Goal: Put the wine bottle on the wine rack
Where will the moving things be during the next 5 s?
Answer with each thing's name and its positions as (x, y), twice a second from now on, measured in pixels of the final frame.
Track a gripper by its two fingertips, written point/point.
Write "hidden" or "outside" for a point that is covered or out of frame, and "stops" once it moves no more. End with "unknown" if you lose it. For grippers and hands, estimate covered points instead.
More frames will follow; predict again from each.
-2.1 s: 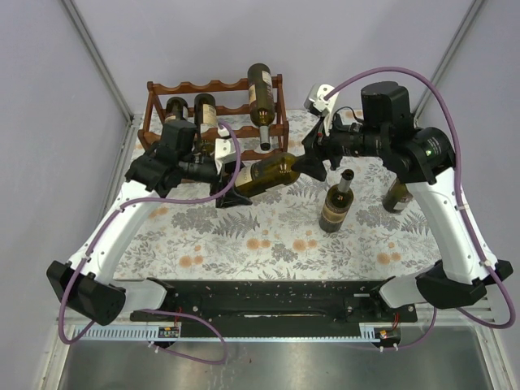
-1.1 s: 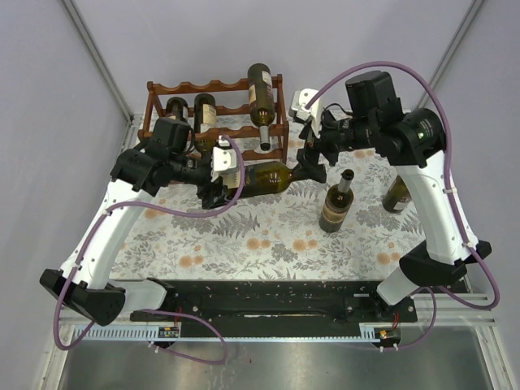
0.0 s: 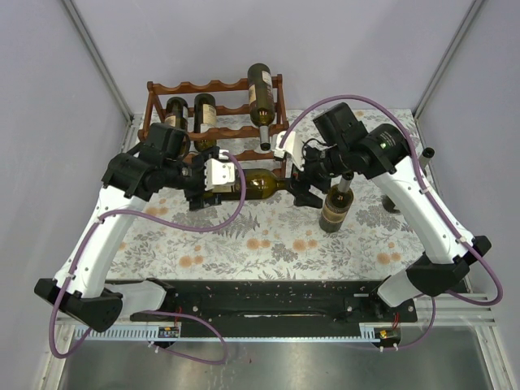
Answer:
green wine bottle with black cap: (246, 184) (246, 186) (245, 189) (245, 193) (245, 188) (245, 183) (246, 182) (260, 194) (302, 235) (311, 242) (312, 239)
robot's left gripper: (221, 173)/(222, 203) (221, 174)/(222, 204) (220, 177)/(221, 206) (220, 179)/(219, 209) (220, 174)/(219, 203) (214, 165)/(216, 197) (206, 160)/(210, 193) (191, 154)/(198, 186) (156, 142)/(170, 172) (192, 171)/(199, 203) (200, 181)/(206, 212)
robot's right gripper: (295, 204)/(299, 176) (291, 207)/(294, 181) (289, 203)/(290, 193) (288, 209)/(289, 199) (287, 206)/(288, 196) (286, 203)/(288, 193) (289, 201)/(291, 191) (292, 200)/(294, 190) (295, 201)/(295, 201) (289, 230)/(292, 219) (299, 248)/(303, 223)

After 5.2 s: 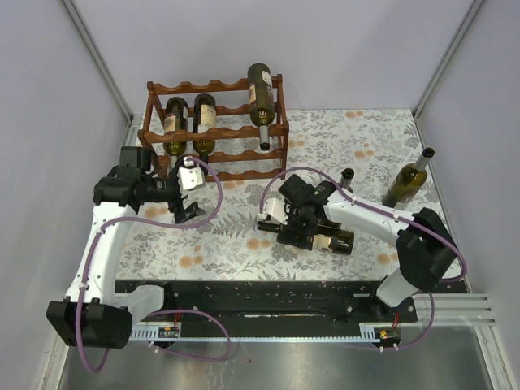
green wine bottle with black cap: (313, 238) (312, 239) (310, 240) (303, 237) (296, 233) (290, 229) (290, 234) (290, 235) (282, 225) stops
robot's left gripper: (200, 181)/(207, 211) (202, 181)/(208, 210) (211, 185)/(215, 214) (210, 186)/(215, 215) (208, 190)/(213, 218) (208, 190)/(212, 218) (209, 189)/(213, 217) (214, 190)/(217, 218) (219, 184)/(219, 214) (233, 187)/(228, 218) (242, 195)/(235, 223)
robot's right gripper: (302, 247)/(306, 221) (310, 253)/(313, 229) (303, 253)/(306, 233) (285, 245)/(291, 226) (281, 243)/(289, 221) (285, 239)/(294, 216) (305, 256)/(312, 232) (305, 255)/(311, 234) (295, 241)/(301, 219) (295, 248)/(300, 225) (295, 247)/(300, 224)

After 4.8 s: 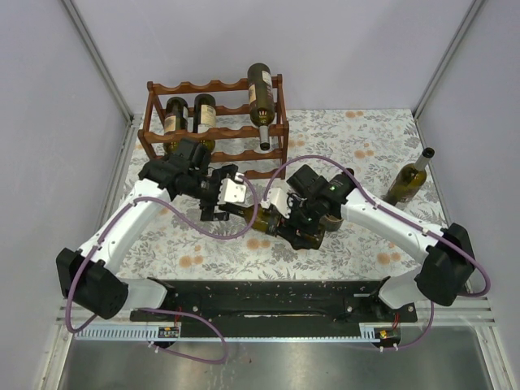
green wine bottle with black cap: (280, 224) (282, 223) (283, 223) (285, 225) (285, 230) (287, 231) (288, 231) (289, 232) (288, 232) (285, 231) (281, 231)
robot's left gripper: (236, 189)/(231, 219) (244, 200)/(238, 225) (248, 203)/(242, 227) (251, 204)/(245, 227) (255, 201)/(247, 225) (252, 212)/(246, 229) (255, 212)/(249, 231) (256, 211)/(252, 228) (254, 212)/(250, 225) (248, 214)/(244, 223) (244, 214)/(241, 223)
robot's right gripper: (295, 248)/(300, 225) (295, 246)/(300, 223) (296, 247)/(302, 225) (297, 251)/(302, 229) (296, 256)/(301, 235) (299, 253)/(304, 234) (298, 255)/(304, 236) (297, 255)/(304, 237) (297, 255)/(303, 237) (295, 255)/(299, 238) (293, 255)/(296, 238)

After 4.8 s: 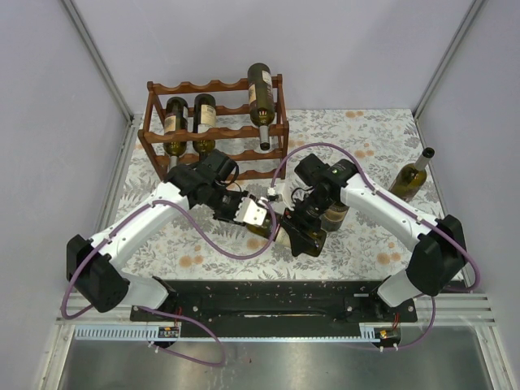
green wine bottle with black cap: (283, 231) (279, 231) (276, 231) (267, 236) (253, 212) (232, 192) (225, 184) (225, 174) stops
robot's left gripper: (245, 213)/(242, 222) (241, 214)/(238, 224) (237, 216)/(235, 225) (230, 222)/(228, 231) (215, 216)/(216, 225) (197, 214)/(203, 221) (197, 215)/(204, 220) (200, 208)/(209, 212) stops
robot's right gripper: (294, 255)/(297, 237) (291, 255)/(294, 238) (289, 254)/(292, 236) (284, 244)/(289, 224) (287, 211)/(298, 188) (285, 204)/(298, 181) (285, 203)/(299, 180) (289, 172)/(307, 151) (285, 158)/(302, 138) (280, 155)/(295, 137) (272, 155)/(285, 135)

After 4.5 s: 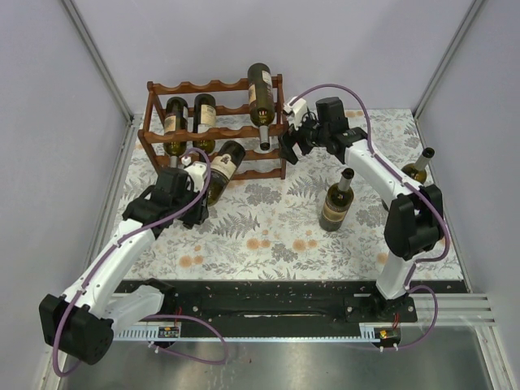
green wine bottle with black cap: (221, 175) (222, 171) (223, 167) (223, 164) (222, 162) (224, 157) (225, 151) (227, 144) (227, 138) (225, 135) (225, 133)
robot's left gripper: (199, 211)/(207, 214) (199, 210)/(208, 212) (207, 208)/(215, 209) (220, 206)/(228, 205) (220, 203)/(228, 202) (220, 196)/(228, 196) (222, 188)/(230, 188) (222, 182)/(231, 182) (222, 178)/(230, 178) (220, 176)/(229, 176) (219, 173)/(228, 173)
robot's right gripper: (280, 155)/(295, 136) (272, 154)/(284, 135) (272, 153)/(283, 135) (266, 161)/(276, 143) (265, 164)/(275, 145) (264, 167)/(274, 147) stops

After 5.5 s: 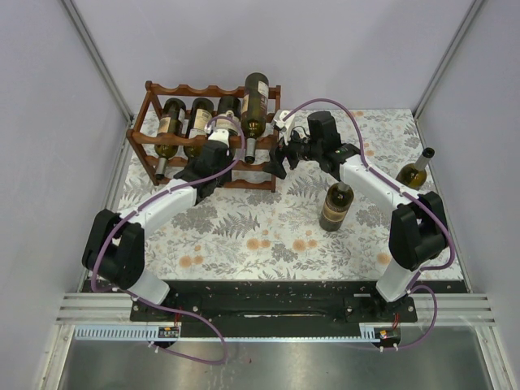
robot's left gripper: (219, 169)/(227, 170) (218, 170)/(227, 170) (218, 170)/(227, 170) (217, 169)/(227, 169) (216, 164)/(229, 166) (211, 164)/(229, 166) (203, 148)/(223, 150) (200, 159)/(220, 167) (191, 151)/(212, 163) (181, 134)/(209, 149) (184, 125)/(215, 144)
robot's right gripper: (263, 170)/(274, 150) (263, 170)/(274, 150) (263, 170)/(274, 150) (263, 170)/(274, 150) (263, 170)/(274, 149) (263, 170)/(274, 150) (265, 172)/(276, 152) (270, 184)/(281, 163) (278, 173)/(291, 149) (300, 161)/(319, 135) (330, 173)/(355, 147)

